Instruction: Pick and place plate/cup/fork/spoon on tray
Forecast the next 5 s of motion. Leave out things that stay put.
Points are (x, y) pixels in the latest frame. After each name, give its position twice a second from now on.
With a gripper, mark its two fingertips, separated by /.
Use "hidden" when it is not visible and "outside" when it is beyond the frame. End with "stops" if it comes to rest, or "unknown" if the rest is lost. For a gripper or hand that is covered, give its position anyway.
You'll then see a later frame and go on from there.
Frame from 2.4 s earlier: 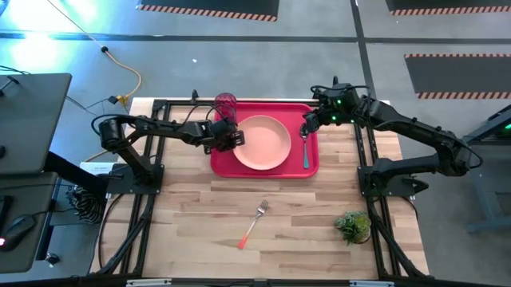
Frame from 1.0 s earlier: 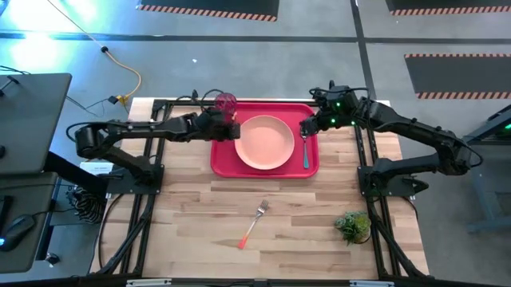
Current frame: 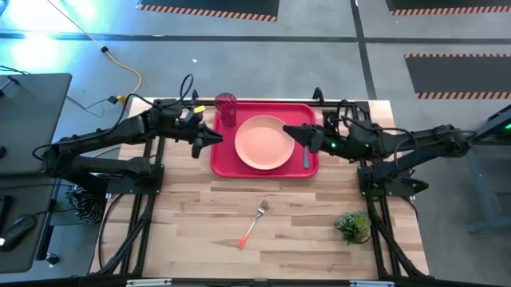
robot's right gripper: (285, 127)/(285, 127) (271, 141)/(271, 141) (250, 156)/(251, 156) (245, 177)/(248, 177) (248, 203)/(252, 204) (254, 211)/(257, 213) (255, 218)/(258, 219) (254, 219)/(258, 220) (254, 217)/(258, 219) (256, 217)/(258, 218) (259, 218)/(259, 218)

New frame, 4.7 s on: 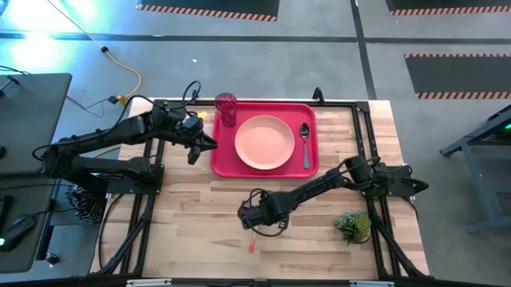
fork with orange handle: (256, 226) (256, 226) (257, 214) (259, 199) hidden hidden hidden (296, 139) (297, 142) (298, 144) (298, 147)
robot's left gripper: (217, 144)/(217, 146) (217, 144)/(217, 146) (217, 144)/(217, 146) (217, 143)/(217, 146) (218, 143)/(218, 146) (218, 141)/(219, 144) (220, 132)/(221, 135) (219, 127)/(220, 130) stops
robot's right gripper: (258, 218)/(258, 218) (258, 219)/(258, 219) (252, 206)/(252, 206) (261, 179)/(261, 179) (263, 153)/(263, 153) (265, 141)/(265, 141) (280, 133)/(280, 133) (297, 130)/(297, 130) (298, 136)/(298, 136) (298, 134)/(298, 134) (296, 137)/(296, 137)

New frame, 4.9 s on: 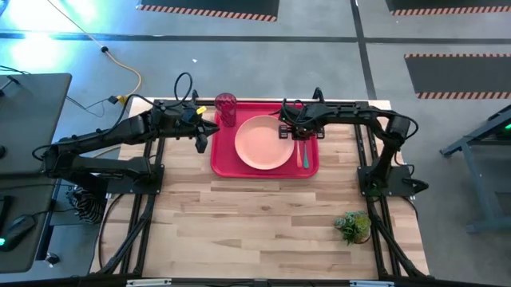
robot's left gripper: (218, 125)/(219, 128) (218, 125)/(219, 128) (218, 125)/(219, 128) (218, 125)/(219, 128) (218, 125)/(219, 128) (218, 125)/(219, 128) (218, 125)/(219, 128) (218, 125)/(219, 128) (213, 125)/(214, 128) (198, 135)/(198, 138) (196, 150)/(196, 154)
robot's right gripper: (296, 137)/(296, 137) (295, 140)/(295, 140) (296, 138)/(296, 138) (296, 138)/(297, 139) (297, 139)/(299, 139) (297, 140)/(298, 140) (297, 140)/(298, 140) (297, 139)/(298, 139) (288, 123)/(289, 124) (255, 118)/(256, 118) (250, 132)/(251, 131)

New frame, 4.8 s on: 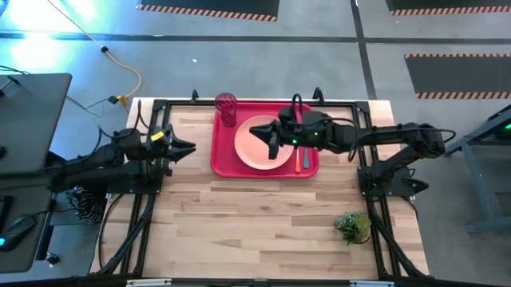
robot's left gripper: (196, 144)/(197, 148) (200, 155)/(200, 158) stops
robot's right gripper: (250, 129)/(251, 128) (264, 131)/(264, 129) (337, 120)/(337, 118) (336, 142)/(337, 141) (321, 154)/(322, 153) stops

